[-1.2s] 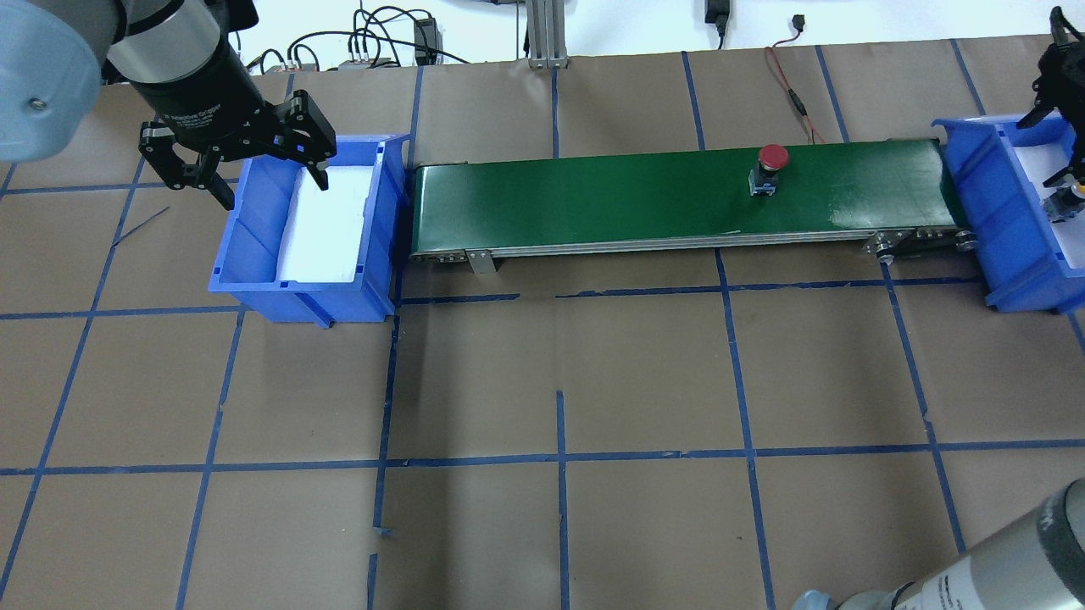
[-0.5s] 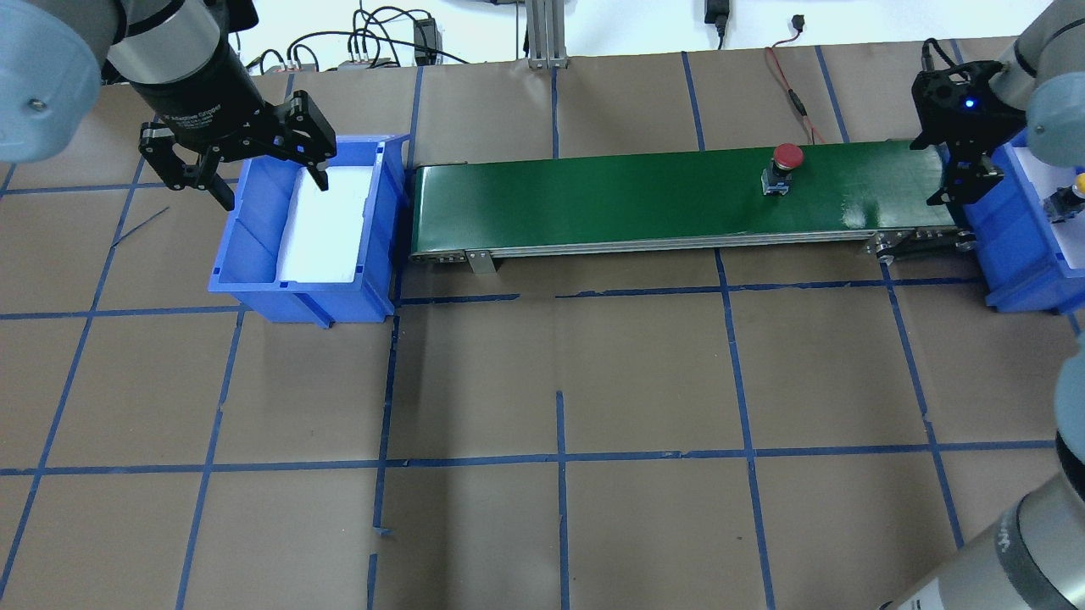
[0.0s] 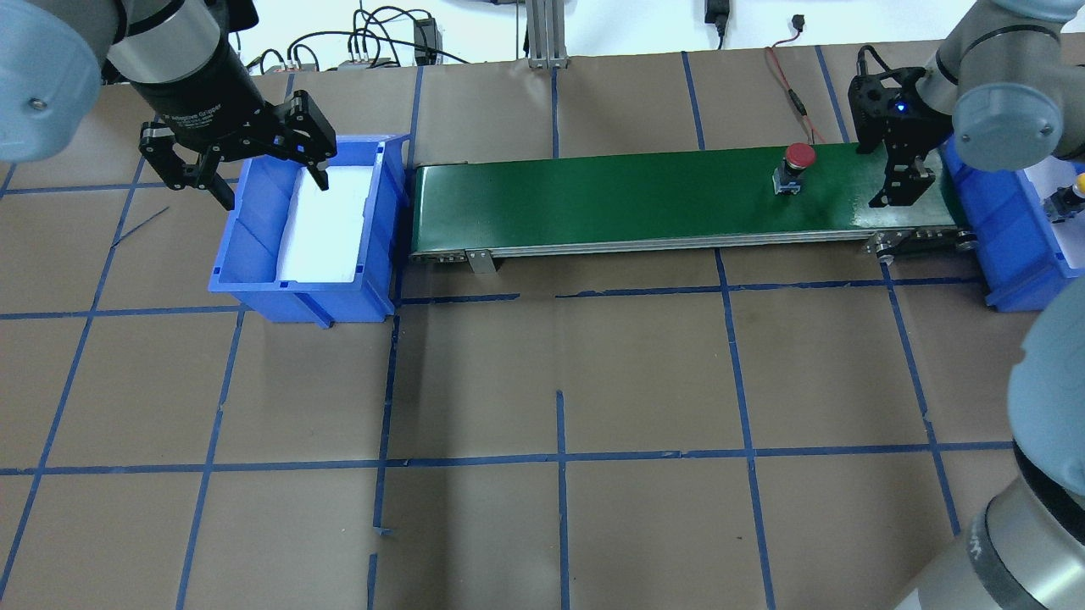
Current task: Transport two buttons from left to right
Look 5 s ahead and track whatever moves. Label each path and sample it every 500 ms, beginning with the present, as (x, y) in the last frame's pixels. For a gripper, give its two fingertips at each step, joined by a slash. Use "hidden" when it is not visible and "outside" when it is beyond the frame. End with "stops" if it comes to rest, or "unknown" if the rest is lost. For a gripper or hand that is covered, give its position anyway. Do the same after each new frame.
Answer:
red push button: (793, 168) (804, 167) (814, 166) (824, 166) (833, 166) (841, 166) (849, 166) (863, 155) (924, 124) (1042, 103) (1060, 150)
robot's right gripper: (873, 203)/(862, 154) (857, 202)/(846, 151) (856, 201)/(845, 151) (855, 203)/(844, 152) (855, 202)/(844, 151) (855, 202)/(844, 151) (855, 202)/(844, 152) (857, 189)/(850, 160) (903, 139)/(896, 114) (1065, 117)/(1053, 91) (1063, 170)/(1048, 146)

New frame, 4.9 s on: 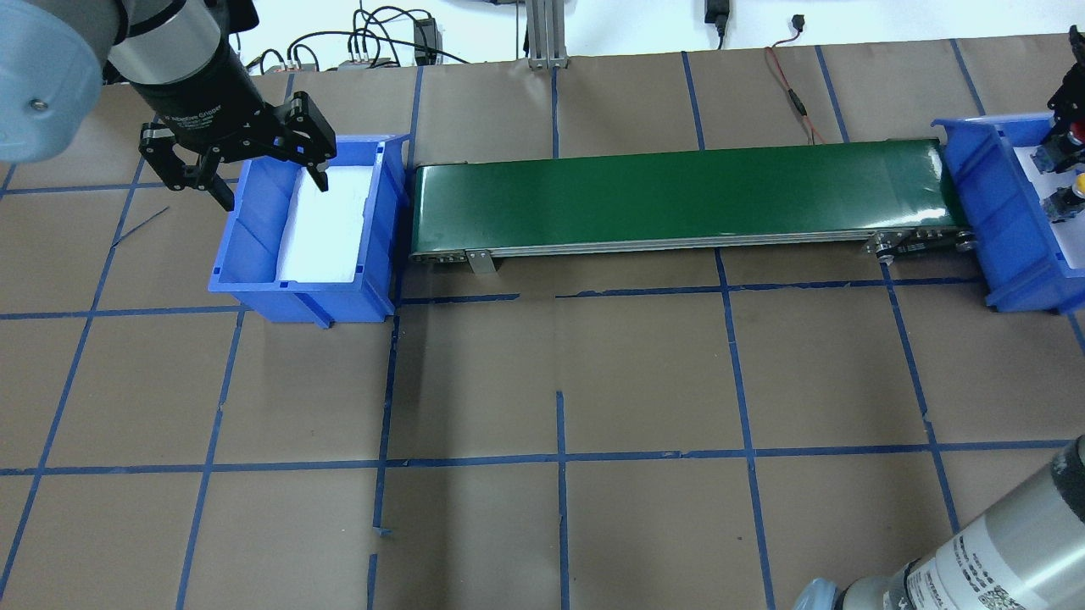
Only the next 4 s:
red push button: (1061, 147) (1052, 169) (1046, 180) (1041, 190) stops
robot's right gripper: (1067, 164)/(1052, 140) (1042, 199)/(1029, 175) (1032, 211)/(1020, 187) (1068, 205)/(1044, 150) outside outside (850, 127)/(890, 56) (773, 128)/(859, 92) (734, 137)/(825, 122)

